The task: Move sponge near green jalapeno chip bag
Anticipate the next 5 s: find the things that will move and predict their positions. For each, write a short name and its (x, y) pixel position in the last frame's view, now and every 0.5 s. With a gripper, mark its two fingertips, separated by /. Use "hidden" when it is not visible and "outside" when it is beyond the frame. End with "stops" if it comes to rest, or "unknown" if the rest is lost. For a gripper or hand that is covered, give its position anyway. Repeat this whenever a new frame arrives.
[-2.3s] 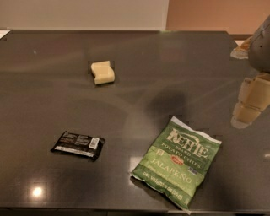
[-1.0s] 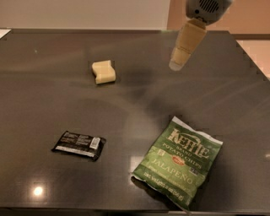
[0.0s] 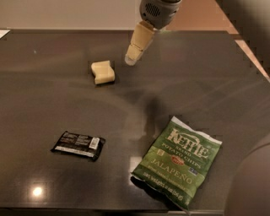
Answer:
robot gripper with tan fingers: (130, 63)/(154, 31) (120, 63)/(159, 33) (111, 60)/(156, 34) (105, 57)/(152, 34) (102, 57)/(150, 36) (93, 60)/(142, 43) (86, 65)/(135, 51) (82, 72)/(130, 59) (80, 76)/(127, 63) (83, 79)/(124, 67) (94, 80)/(116, 73)

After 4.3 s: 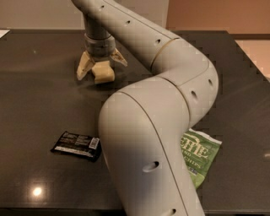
yellow sponge: (103, 73) (103, 72) (103, 72) (103, 73) (102, 76) (101, 82) (105, 91) (113, 99) (123, 107) (130, 116) (139, 122)
robot gripper with tan fingers: (79, 79)/(126, 65) (91, 80)/(119, 71) (95, 80)/(116, 73) (95, 81)/(115, 74) (94, 84)/(114, 74) (96, 90)/(115, 80) (102, 99)/(119, 86) (111, 109)/(125, 93) (122, 117)/(135, 100) (130, 126)/(142, 109) (138, 134)/(151, 115)

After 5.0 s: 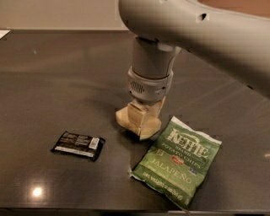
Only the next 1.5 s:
yellow sponge: (139, 122) (141, 124) (144, 128) (145, 131)
robot gripper with tan fingers: (138, 134)/(151, 115) (141, 136)/(154, 117) (135, 139)/(160, 114) (128, 142)/(165, 111)

